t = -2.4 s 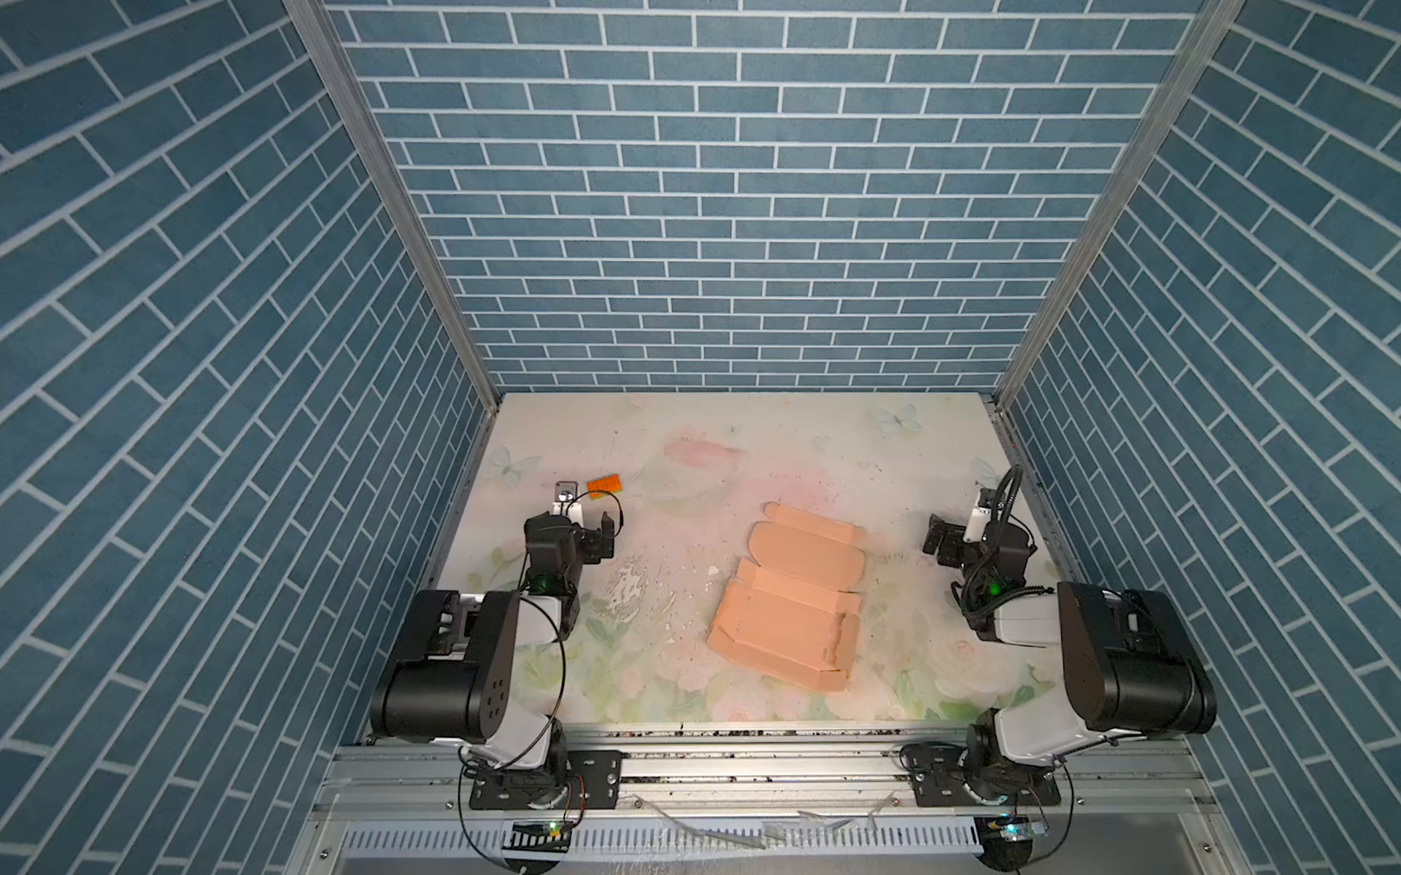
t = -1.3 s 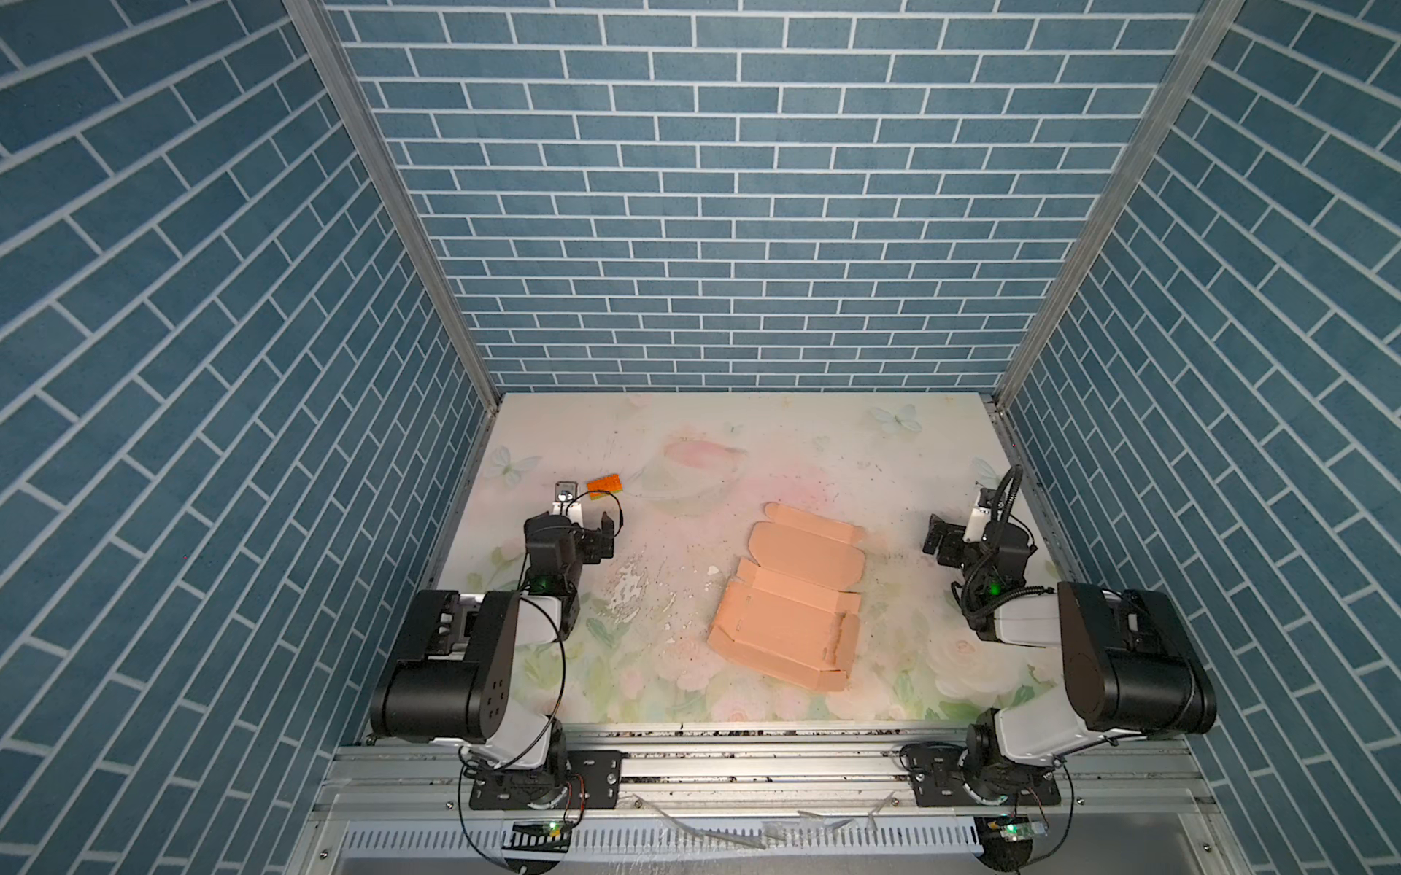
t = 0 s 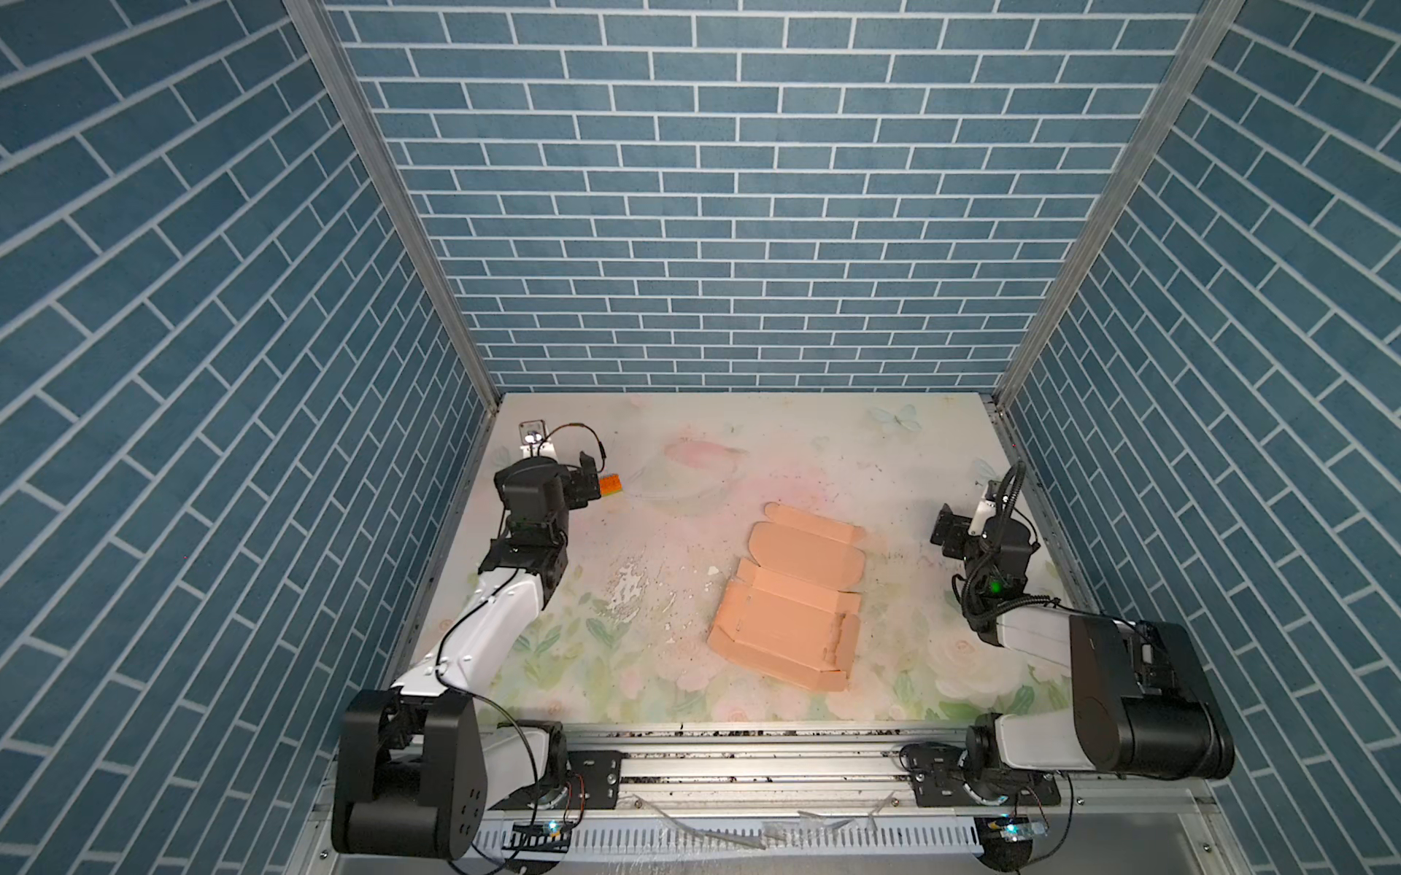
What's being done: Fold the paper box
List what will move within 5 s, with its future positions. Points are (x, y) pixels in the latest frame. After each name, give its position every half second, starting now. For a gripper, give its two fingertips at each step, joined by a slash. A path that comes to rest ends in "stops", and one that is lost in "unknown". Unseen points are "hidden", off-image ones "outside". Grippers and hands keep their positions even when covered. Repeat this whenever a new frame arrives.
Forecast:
robot's left gripper: (523, 465)/(582, 456) (584, 467)/(644, 468) (707, 524)/(753, 548) (722, 539)/(765, 556) (735, 529)/(775, 540) (731, 527)/(770, 535) (720, 525)/(761, 531) (727, 525)/(768, 528) (710, 542)/(751, 546) (704, 516)/(744, 530) (737, 466)/(768, 488)
robot's right gripper: (945, 507)/(998, 518) (945, 478)/(991, 494) (901, 516)/(937, 533) (864, 548)/(891, 562) (854, 553)/(872, 564) (851, 552)/(867, 561) (844, 554)/(859, 563) (845, 555)/(853, 560) (843, 552)/(844, 553) (817, 513)/(818, 514) (804, 519)/(805, 519)

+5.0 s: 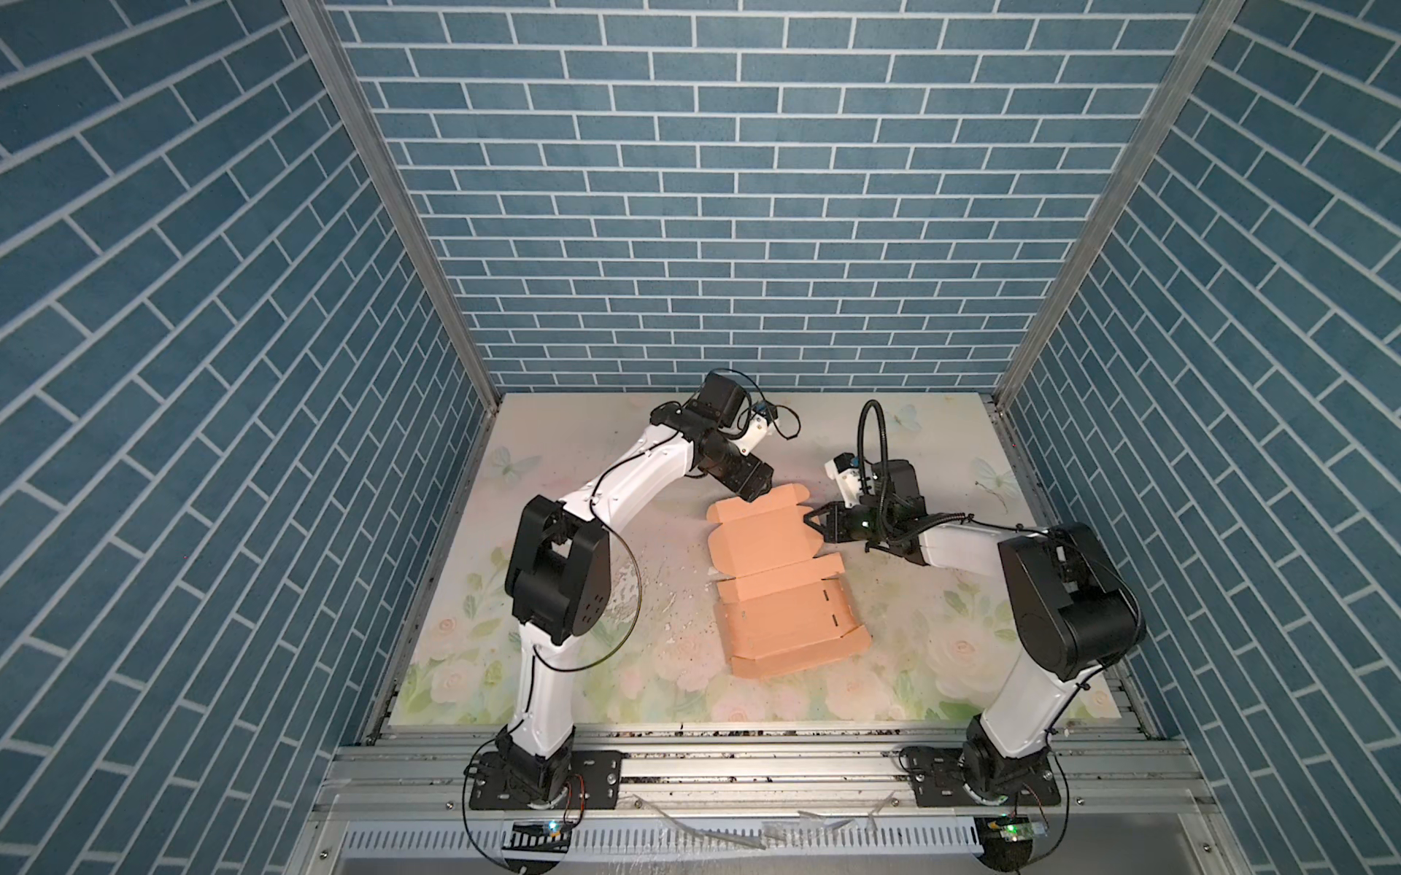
salmon paper box: (781, 584) (775, 573) (775, 571) (774, 572) (769, 565) (765, 558) stops
robot's left gripper: (737, 466)/(768, 488) (744, 476)/(767, 496) (748, 480)/(760, 490) (754, 491)/(759, 494) (750, 490)/(751, 490) (714, 496)/(715, 496) (690, 503)/(692, 503) (685, 517)/(686, 517) (681, 525)/(684, 525) (652, 499)/(685, 501) (712, 468)/(742, 481)
robot's right gripper: (804, 519)/(805, 519) (796, 507)/(797, 506) (795, 506)/(796, 505) (795, 503)/(795, 503) (794, 494)/(799, 493) (845, 489)/(862, 492) (847, 543)/(862, 553) (822, 547)/(834, 557) (810, 550)/(813, 553) (807, 529)/(808, 529) (808, 506)/(808, 506)

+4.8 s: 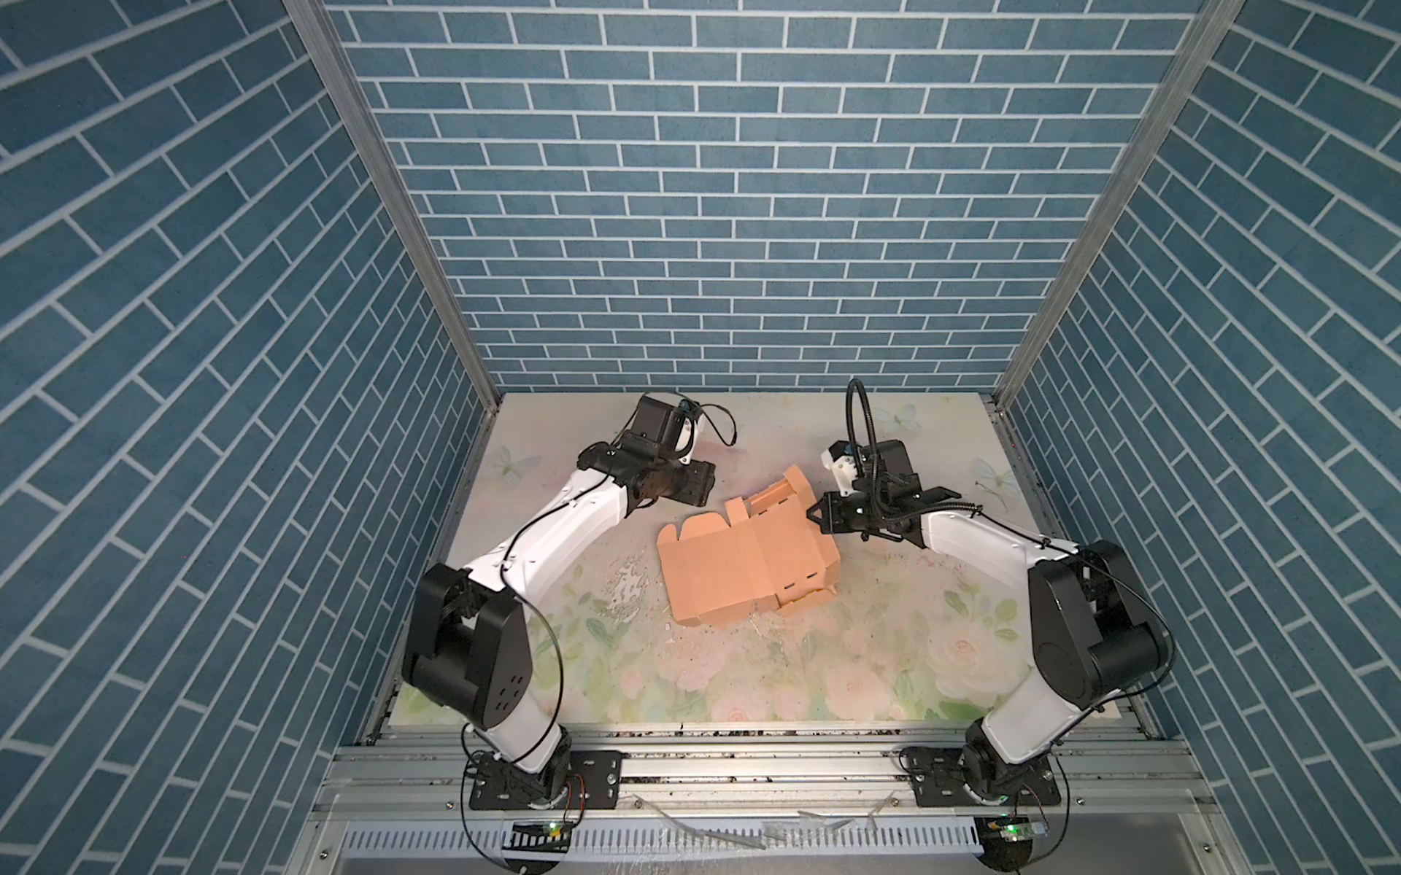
salmon paper box: (749, 553) (757, 557) (757, 556) (756, 552) (752, 548) (755, 546) (760, 546) (767, 547) (775, 551) (784, 556) (784, 559)
robot's left gripper: (679, 472)/(712, 482) (746, 466)/(771, 483) (768, 456)/(788, 474) (749, 471)/(769, 489) (753, 465)/(766, 475) (756, 467)/(757, 468) (745, 473)/(746, 474) (741, 483)/(742, 483) (733, 494)/(734, 494) (727, 502)/(728, 502) (727, 507)/(728, 507)
robot's right gripper: (807, 514)/(808, 514) (806, 507)/(807, 506) (803, 501)/(803, 501) (801, 499)/(802, 498) (800, 496)/(801, 496) (802, 495)/(803, 494) (803, 481)/(804, 481) (798, 483)/(802, 480) (809, 480)/(830, 470) (833, 486)/(858, 479) (829, 477)/(852, 471)

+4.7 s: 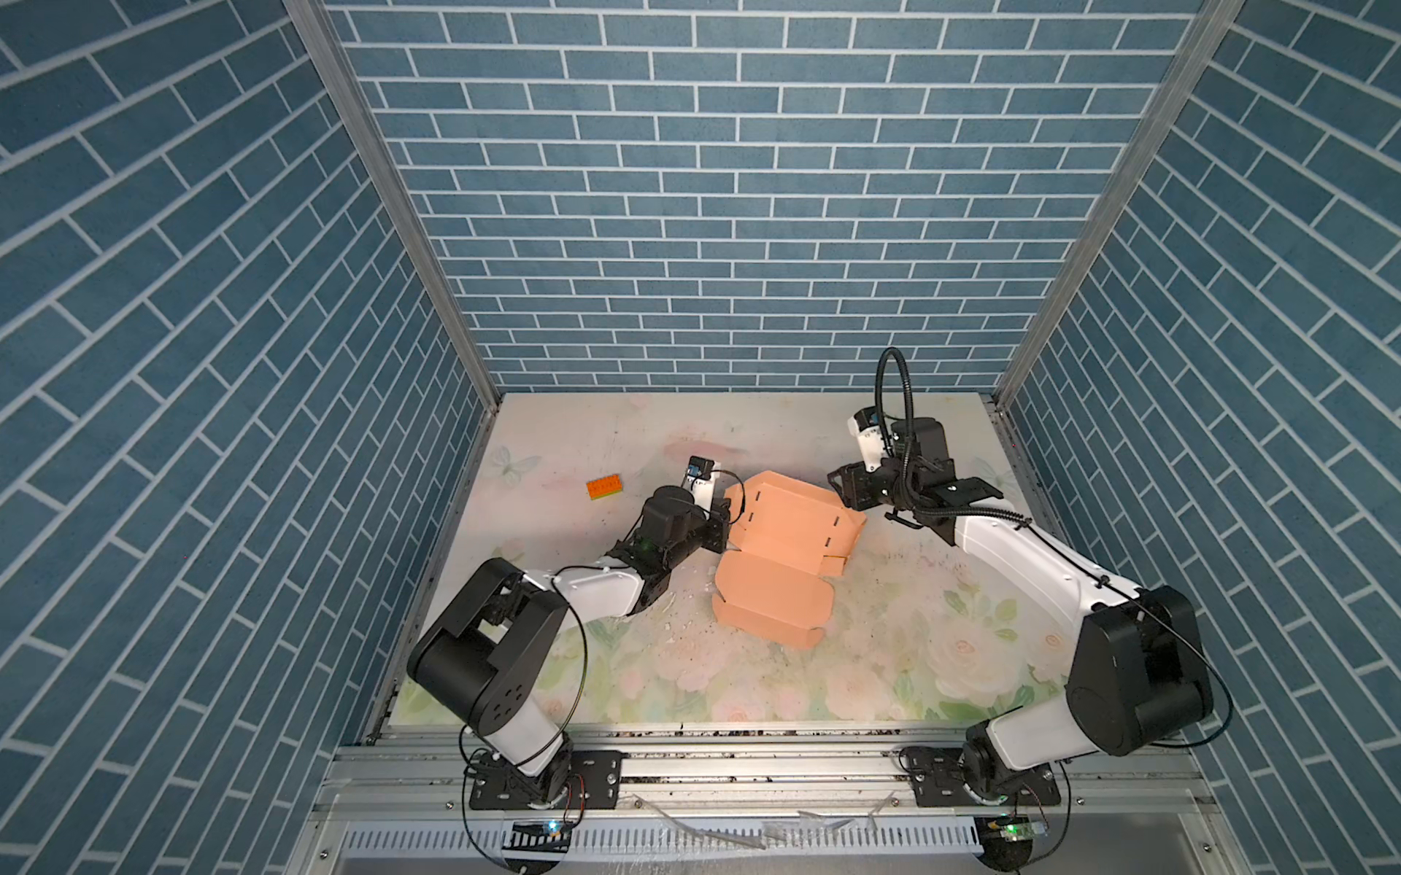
salmon paper box: (784, 558) (784, 561) (785, 562) (787, 563) (788, 570) (791, 579) (795, 584) stops
robot's left gripper: (729, 502)/(729, 502) (726, 508)/(727, 509) (727, 512)/(728, 512) (730, 512)/(730, 512) (731, 515)/(732, 515) (741, 525)/(741, 525) (749, 530)/(750, 530) (748, 526)/(749, 527) (750, 532)/(751, 532) stops
robot's right gripper: (830, 477)/(855, 470) (818, 476)/(841, 469) (790, 477)/(813, 468) (758, 466)/(780, 456) (755, 503)/(773, 493) (763, 512)/(780, 503) (771, 516)/(790, 505) (798, 498)/(822, 487) (821, 520)/(844, 507) (824, 528)/(843, 514) (833, 536)/(850, 522)

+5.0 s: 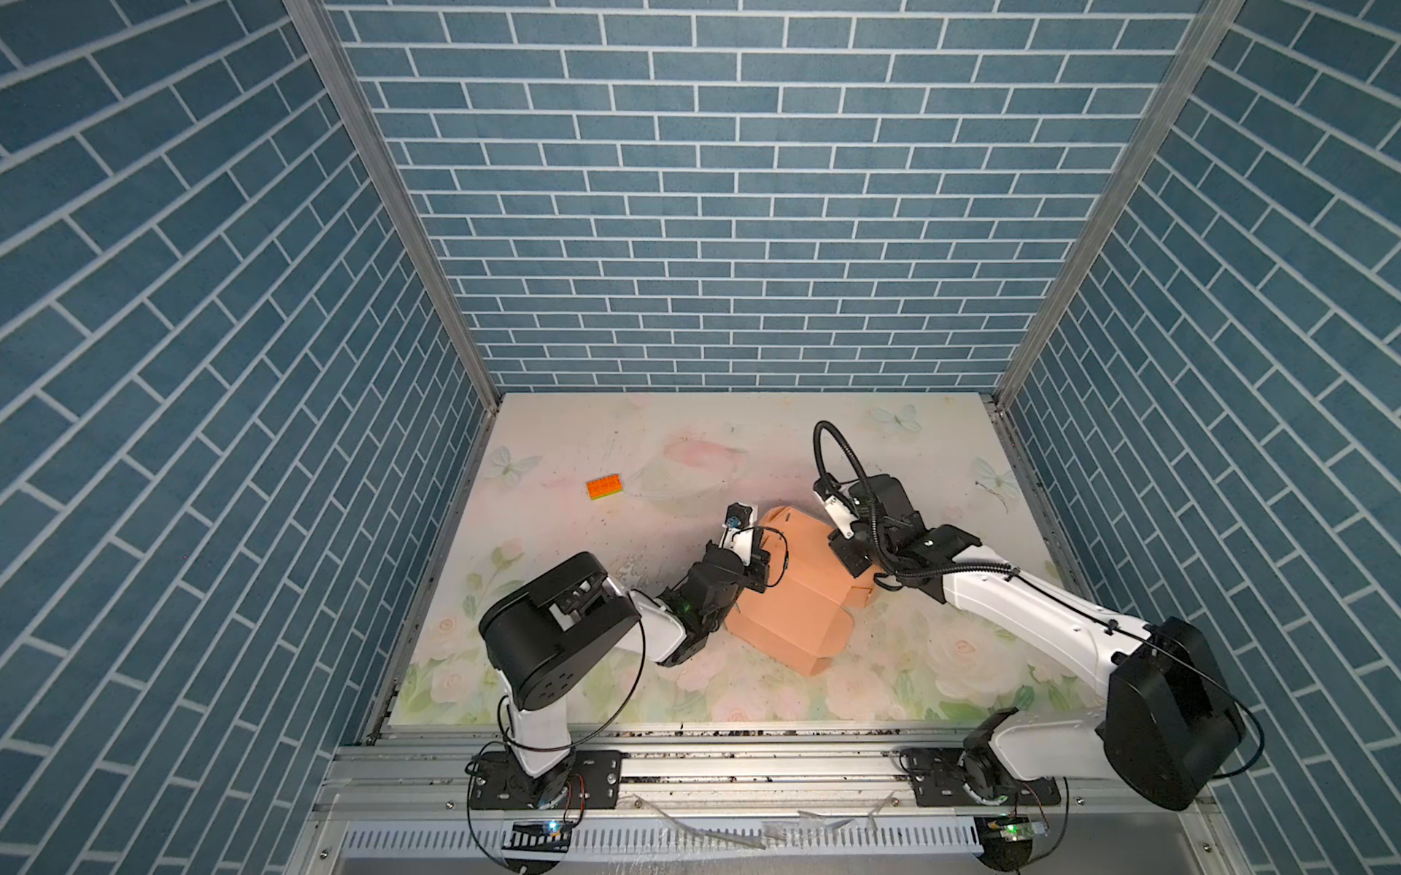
salmon paper box: (799, 588) (799, 588) (790, 585) (785, 577) (781, 578) (781, 581) (773, 595) (768, 608) stops
robot's left gripper: (761, 531)/(762, 531) (763, 529)/(764, 529) (767, 534)/(778, 539) (748, 529)/(765, 537) (716, 483)/(736, 488) (743, 502)/(761, 510) (749, 518)/(766, 528) (750, 528)/(766, 538) (744, 536)/(760, 546) stops
robot's right gripper: (833, 536)/(850, 522) (845, 542)/(853, 535) (841, 543)/(844, 541) (838, 538)/(841, 536) (836, 541)/(838, 539) (834, 543)/(836, 541) (833, 547)/(835, 545) (832, 553)/(834, 551) (829, 552)/(830, 550) (816, 545)/(817, 542) (813, 548)/(814, 546)

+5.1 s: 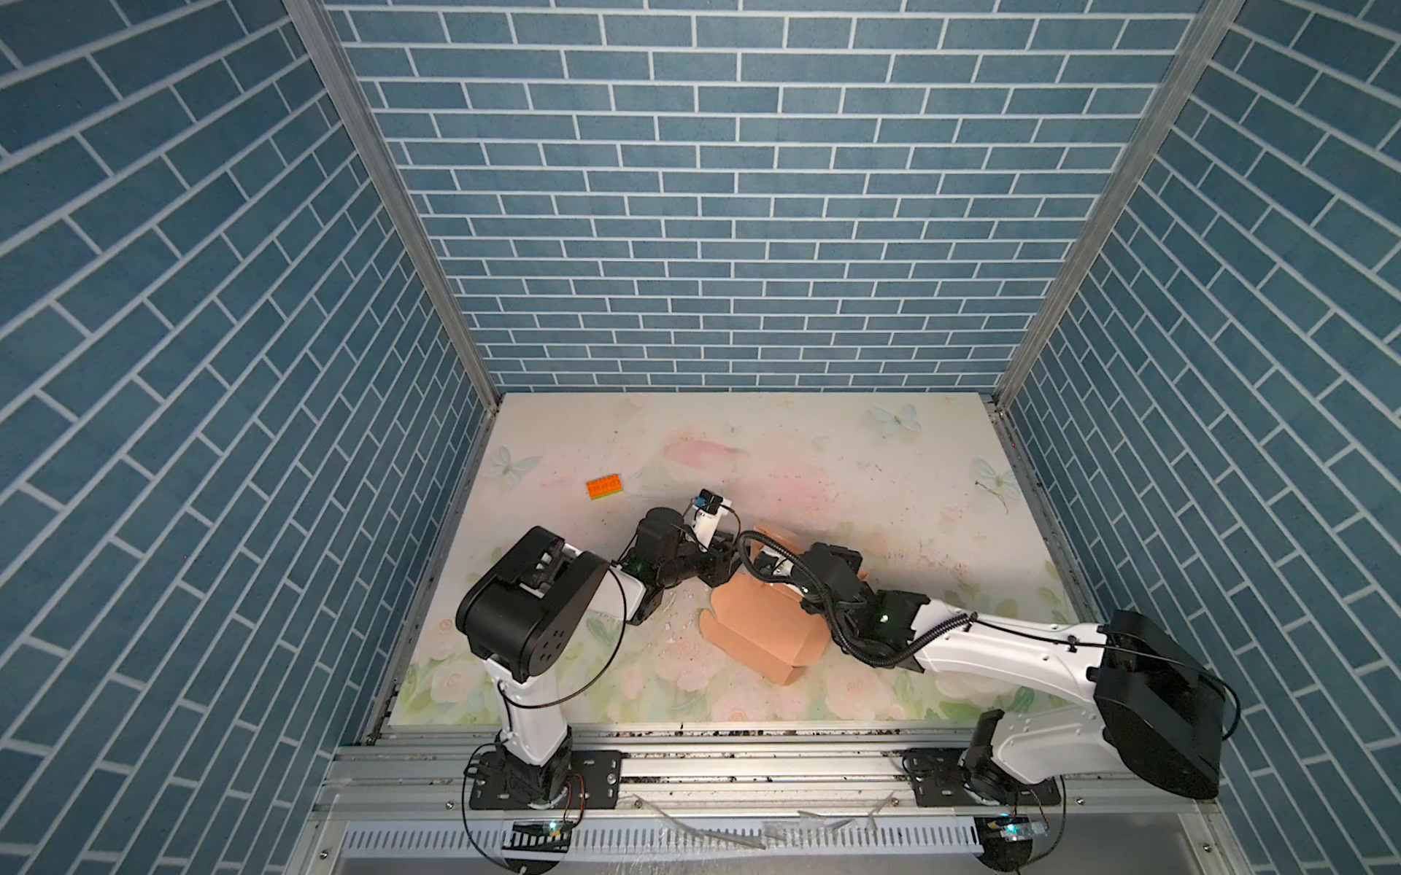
robot's left gripper: (734, 539)/(751, 551) (731, 544)/(750, 557) (735, 551)/(755, 567) (735, 558)/(756, 574) (728, 553)/(751, 569) (731, 559)/(753, 576) (735, 558)/(757, 575) (747, 551)/(769, 571) (754, 550)/(778, 572) (766, 545)/(783, 560) (771, 541)/(780, 549)
robot's right gripper: (814, 550)/(815, 547) (813, 556)/(814, 554) (816, 559)/(817, 557) (818, 560)/(819, 558) (820, 568)/(821, 565) stops

